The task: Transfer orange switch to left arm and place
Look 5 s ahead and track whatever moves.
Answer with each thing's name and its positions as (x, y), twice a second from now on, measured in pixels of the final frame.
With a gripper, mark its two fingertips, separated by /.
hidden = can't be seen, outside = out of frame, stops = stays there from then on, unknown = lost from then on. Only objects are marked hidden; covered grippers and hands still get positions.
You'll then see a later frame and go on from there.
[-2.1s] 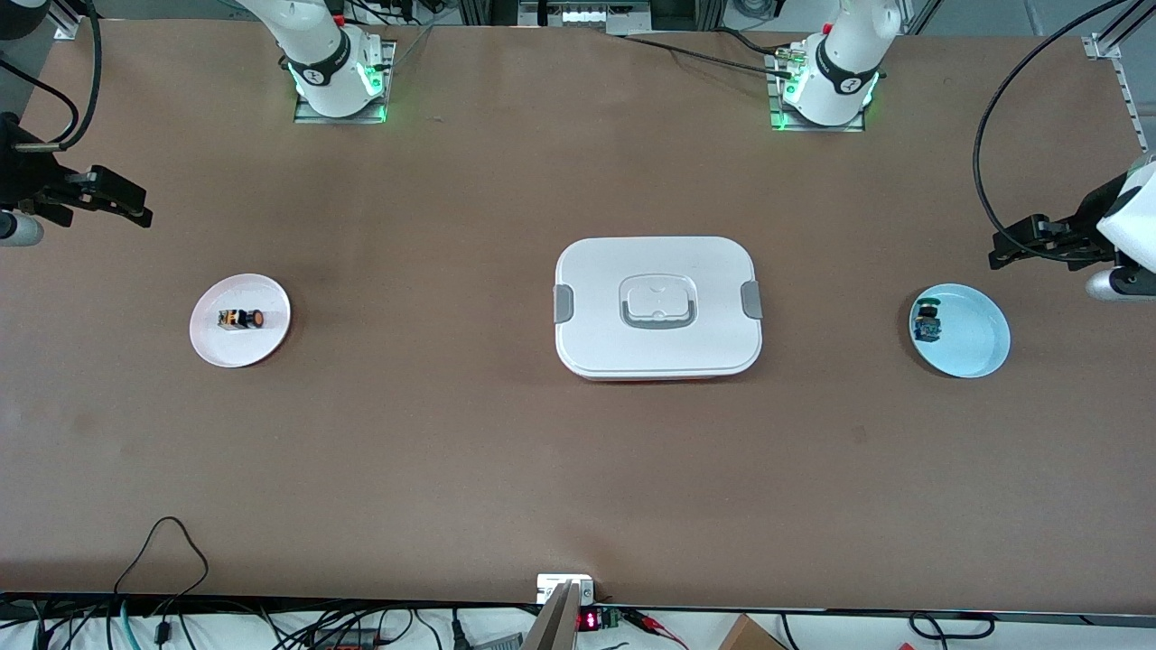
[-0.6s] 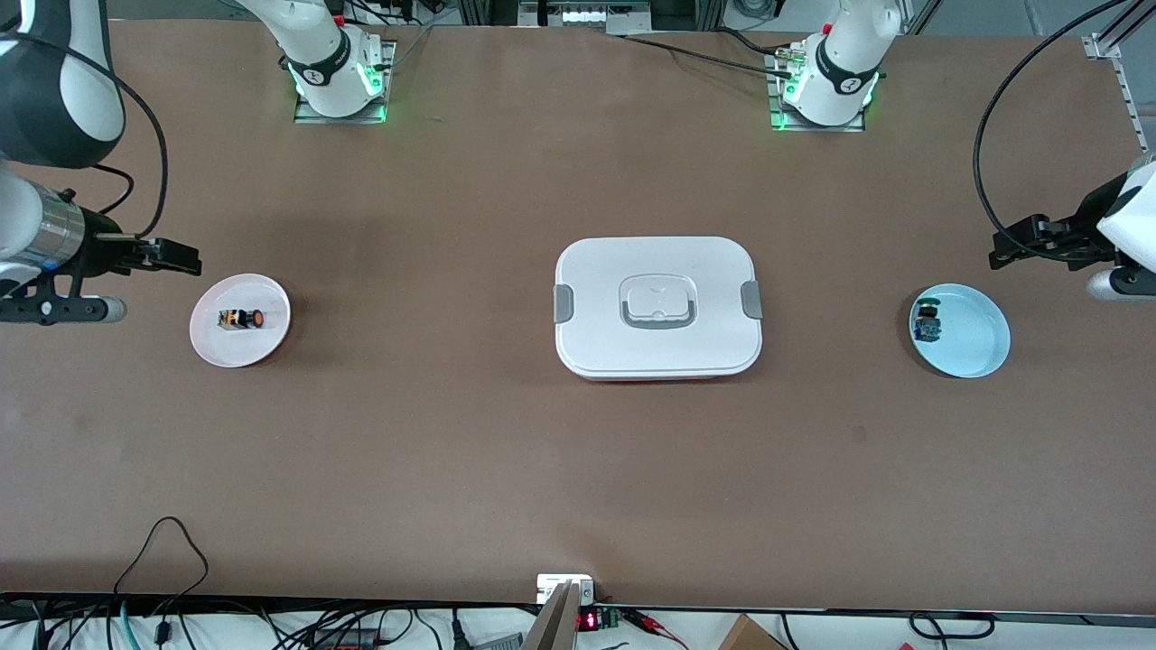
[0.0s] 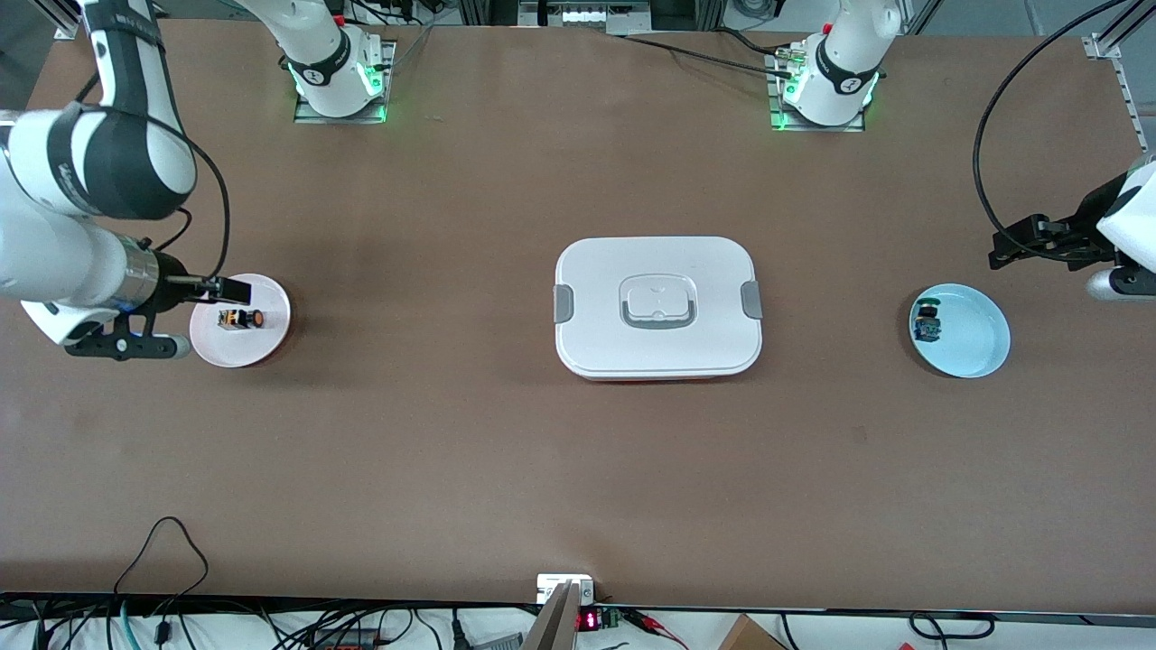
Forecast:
orange and black switch: (240, 320) (240, 320) (240, 320) (240, 320) (240, 320) (240, 320) (240, 320) (240, 320) (245, 316) (242, 308) (270, 290)
robot's right gripper: (181, 295)/(241, 298) (198, 315)/(255, 318) (201, 330)/(254, 332) (196, 332)/(246, 327) (205, 326)/(253, 319) (208, 322)/(255, 315) (211, 316)/(257, 310) (218, 317)/(260, 312) (235, 308)/(267, 307) (225, 310)/(260, 305) (226, 301)/(264, 282)

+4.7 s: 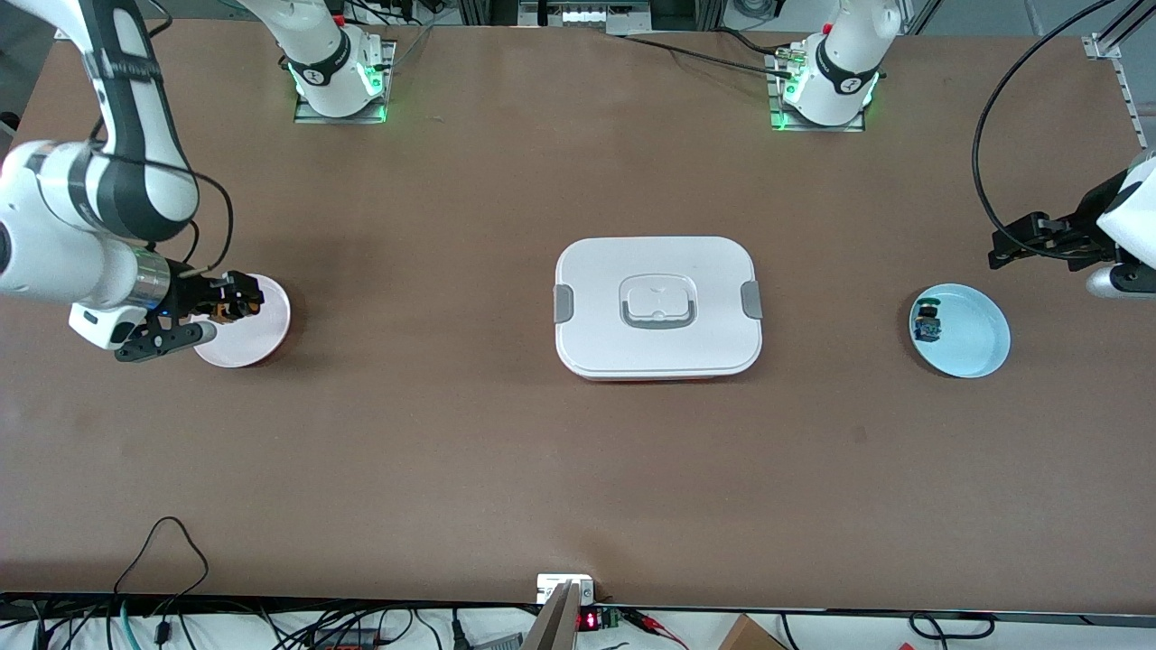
orange and black switch: (237, 303) (300, 278) (378, 247) (475, 220) (547, 215) (594, 197) (613, 200) (613, 213) (621, 209) (622, 210) (637, 213)
robot's left gripper: (993, 262)/(1066, 265) (989, 262)/(1063, 265) (927, 294)/(985, 298) (878, 277)/(897, 277) (788, 308)/(794, 295) (719, 261)/(731, 264) (667, 196)/(683, 209) (622, 175)/(642, 190) (610, 183)/(626, 193) stops
robot's right gripper: (218, 308)/(255, 297) (264, 296)/(301, 270) (384, 257)/(408, 212) (487, 245)/(490, 189) (562, 244)/(564, 184) (614, 220)/(612, 159) (629, 217)/(628, 156) (637, 233)/(642, 172) stops

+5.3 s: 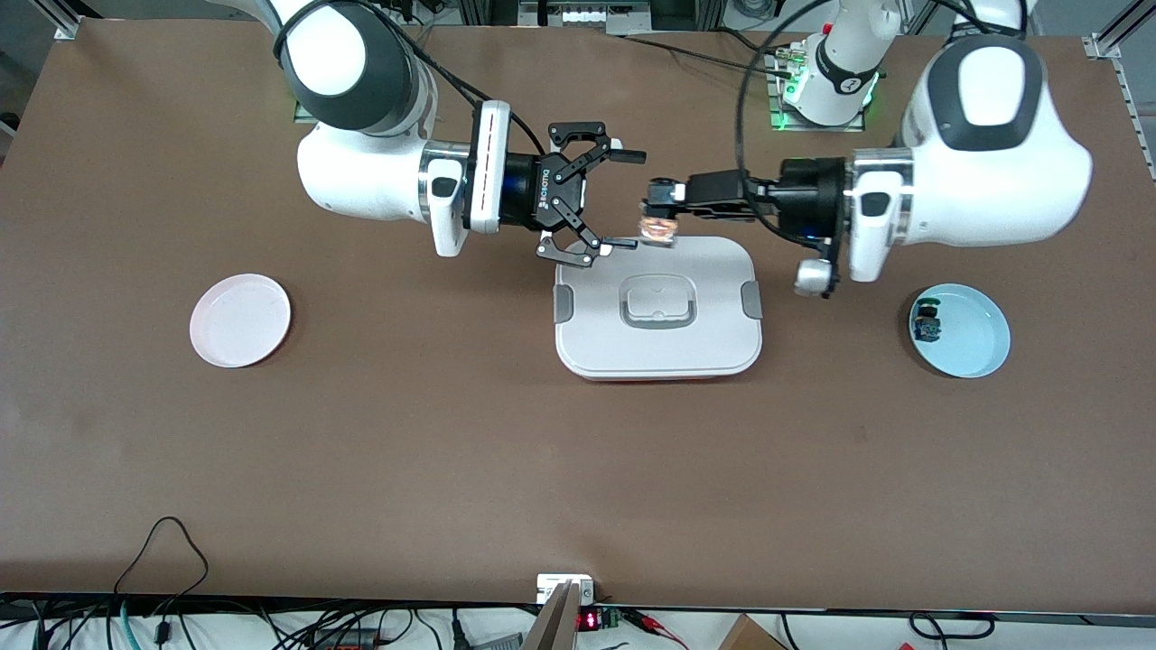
orange and black switch: (659, 215) (720, 215) (798, 219) (878, 230) (956, 252) (1003, 296) (1009, 324) (996, 334) (979, 339) stops
robot's left gripper: (651, 196)/(658, 203) (710, 195)/(717, 202) (785, 198)/(801, 204) (855, 212)/(875, 214) (950, 238)/(975, 237) (995, 284)/(1022, 282) (996, 316)/(1020, 315) (984, 330)/(1006, 331) (970, 334)/(991, 335) (968, 338)/(1011, 341) (1014, 354)/(1079, 357)
robot's right gripper: (636, 239)/(643, 159) (612, 256)/(622, 175) (550, 267)/(555, 187) (464, 287)/(466, 214) (435, 276)/(443, 201) (403, 274)/(424, 206) (371, 274)/(407, 221) (319, 248)/(369, 219) (247, 223)/(310, 208) (150, 219)/(225, 222) (100, 220)/(174, 230)

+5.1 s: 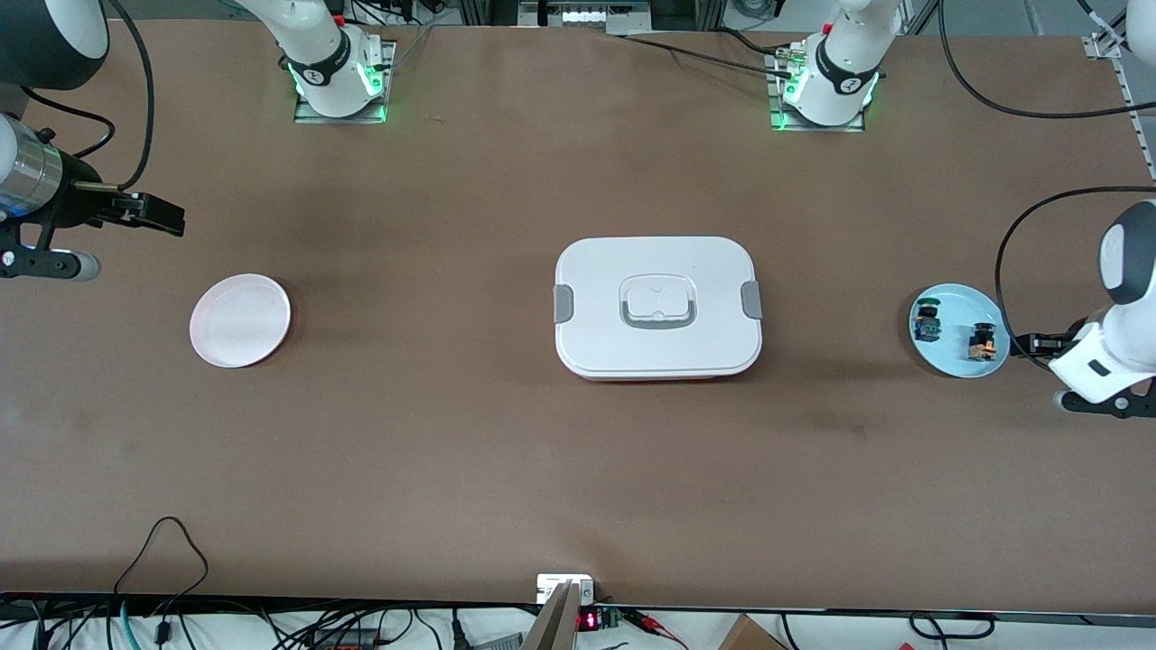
robot's left gripper: (1023, 352)/(1092, 355) (1017, 337)/(1093, 342) (996, 299)/(1074, 305) (981, 232)/(1052, 236) (983, 221)/(1052, 224) (989, 221)/(1058, 224) (1000, 220)/(1070, 222) (1002, 219)/(1072, 220) stops
robot's right gripper: (100, 219)/(174, 227) (99, 220)/(171, 223) (97, 221)/(167, 222) (92, 223)/(163, 223) (76, 217)/(150, 217) stops

